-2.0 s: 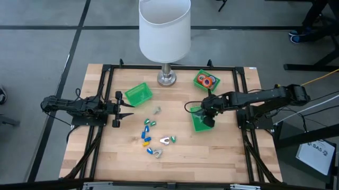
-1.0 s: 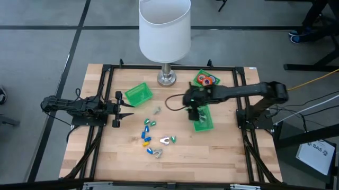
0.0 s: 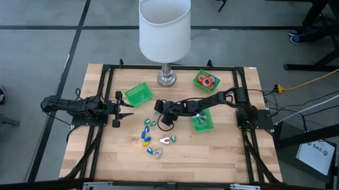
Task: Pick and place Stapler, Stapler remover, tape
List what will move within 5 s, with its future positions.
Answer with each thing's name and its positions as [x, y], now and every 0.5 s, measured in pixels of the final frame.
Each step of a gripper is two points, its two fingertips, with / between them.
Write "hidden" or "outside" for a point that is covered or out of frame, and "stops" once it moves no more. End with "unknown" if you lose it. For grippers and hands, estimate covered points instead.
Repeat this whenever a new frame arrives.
gray staple remover: [157, 110] [157, 110] [158, 110] [159, 110] [159, 110] hidden [160, 110] [160, 110] [161, 110] [164, 109] [176, 107]
robot's right gripper: [160, 112]/[155, 109] [159, 106]/[156, 105] [158, 106]/[158, 106] [157, 101]/[156, 100] [160, 107]/[161, 101] [161, 113]/[164, 109] [162, 108]/[166, 104] [162, 109]/[165, 105] [162, 108]/[162, 107] [164, 105]/[165, 104] [177, 102]/[177, 101]

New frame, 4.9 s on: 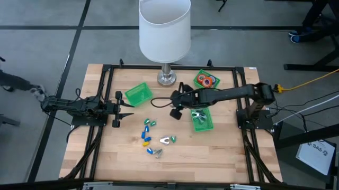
gray staple remover: [173, 106] [189, 112] hidden hidden [201, 119] [201, 119] hidden hidden hidden hidden hidden
robot's right gripper: [173, 102]/[174, 101] [188, 105]/[189, 104] [197, 111]/[198, 110] [198, 113]/[199, 111] [192, 114]/[195, 107] [179, 121]/[182, 113] [168, 131]/[169, 123] [163, 136]/[164, 129] [164, 135]/[164, 128] [164, 138]/[165, 130] [167, 141]/[169, 134]

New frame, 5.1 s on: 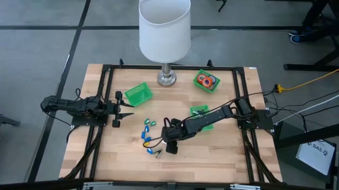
pale pink staple remover: [165, 141] [166, 141] [168, 140] [174, 134] [185, 122] [196, 118] [198, 114] stops
robot's right gripper: [167, 141]/[169, 135] [169, 139]/[169, 138] [169, 139]/[169, 137] [175, 132]/[175, 130] [188, 120]/[189, 119] [201, 117]/[202, 116] [202, 113]/[203, 112] [201, 117]/[204, 113] [194, 115]/[198, 108] [168, 116]/[169, 107] [152, 126]/[149, 118]

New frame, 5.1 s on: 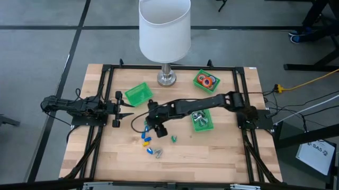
robot's right gripper: [150, 128]/[148, 119] [150, 147]/[147, 138] [160, 163]/[156, 154] [161, 157]/[158, 152] [158, 156]/[158, 155] [158, 156]/[158, 155] [158, 158]/[156, 153] [156, 157]/[154, 153] [156, 157]/[154, 153] [157, 152]/[156, 148] [157, 151]/[157, 150]

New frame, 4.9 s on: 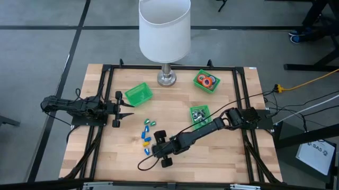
gray staple remover: hidden hidden [166, 152] [166, 152] [166, 152] [166, 152] [167, 152] [175, 143] [185, 130] [195, 117] [200, 118]
robot's right gripper: [157, 151]/[157, 150] [160, 152]/[160, 152] [170, 144]/[170, 144] [168, 149]/[166, 147] [165, 149]/[163, 143] [166, 150]/[164, 146] [165, 150]/[165, 149] [167, 146]/[167, 146] [177, 129]/[177, 129] [194, 115]/[194, 115] [199, 112]/[200, 112]

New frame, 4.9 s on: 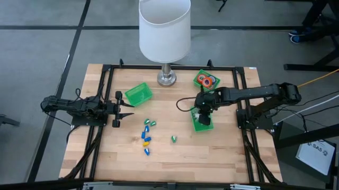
robot's right gripper: [199, 113]/[199, 113] [200, 109]/[201, 105] [192, 108]/[195, 103] [179, 112]/[182, 107] [167, 133]/[169, 127] [176, 144]/[182, 142] [178, 144]/[185, 143] [173, 146]/[180, 145] [173, 140]/[178, 138] [170, 140]/[176, 138] [169, 139]/[174, 136]

